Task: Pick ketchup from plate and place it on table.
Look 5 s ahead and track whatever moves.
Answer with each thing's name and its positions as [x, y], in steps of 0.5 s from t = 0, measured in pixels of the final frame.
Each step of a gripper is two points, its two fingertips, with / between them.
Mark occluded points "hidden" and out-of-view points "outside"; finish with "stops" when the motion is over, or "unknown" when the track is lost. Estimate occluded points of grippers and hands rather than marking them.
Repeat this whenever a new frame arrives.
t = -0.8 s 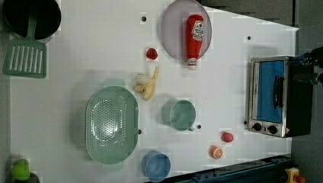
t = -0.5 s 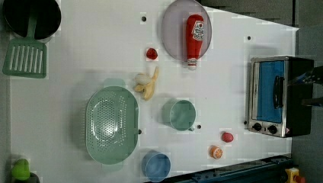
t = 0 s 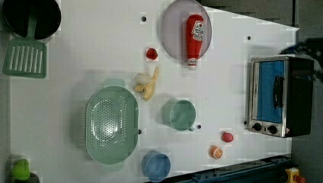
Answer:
red ketchup bottle: [194, 39] [194, 39] [194, 39] [194, 39] [194, 39] [194, 39] [197, 38] [212, 36] [250, 33] [266, 56] [242, 89]
black robot gripper: [280, 53]/[293, 74] [242, 56]/[258, 69] [214, 54]/[232, 60] [201, 46]/[218, 52] [190, 39]/[206, 44] [185, 39]/[201, 43] [186, 38]/[203, 41] [201, 36]/[219, 40] [236, 31]/[257, 37] [252, 51]/[273, 58] [230, 85]/[248, 91]

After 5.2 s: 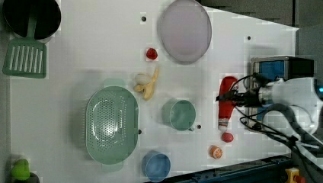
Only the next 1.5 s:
red ketchup bottle: [227, 102] [211, 104] [206, 105] [206, 105]
black robot gripper: [216, 99]/[233, 104] [209, 98]/[225, 104] [237, 82]/[253, 94] [295, 78]/[310, 95]

